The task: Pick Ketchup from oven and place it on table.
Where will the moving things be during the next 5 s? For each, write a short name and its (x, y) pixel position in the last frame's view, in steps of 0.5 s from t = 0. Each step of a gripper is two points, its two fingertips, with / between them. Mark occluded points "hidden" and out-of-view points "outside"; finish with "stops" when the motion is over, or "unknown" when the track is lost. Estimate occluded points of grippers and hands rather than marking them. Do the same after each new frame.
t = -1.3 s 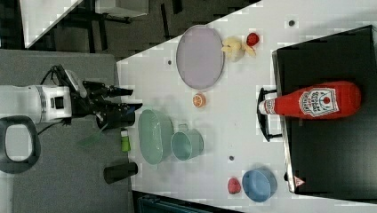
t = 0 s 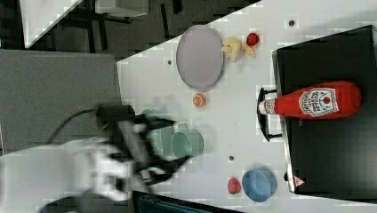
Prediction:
red ketchup bottle: (315, 101) (315, 101) (314, 102) (313, 105) (311, 105) (292, 103) (264, 100) (238, 101) (214, 107) (190, 113) (196, 115)
black two-finger robot gripper: (176, 122)/(191, 157) (236, 115)/(250, 156) (275, 106)/(285, 146) (296, 93)/(301, 128) (304, 88)/(307, 121) (286, 86)/(291, 119) (261, 83)/(268, 116) (236, 86)/(245, 116) (211, 94)/(222, 120) (185, 103)/(199, 123) (191, 106)/(205, 125)

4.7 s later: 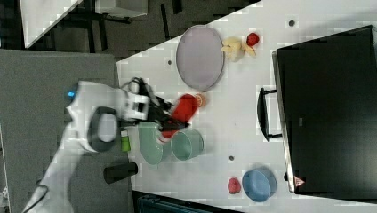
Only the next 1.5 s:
red ketchup bottle: (180, 116) (210, 115) (228, 116) (237, 120)
black two-finger robot gripper: (174, 106)/(189, 125) (204, 106)/(218, 125) (204, 102)/(217, 122) (181, 95)/(193, 117)

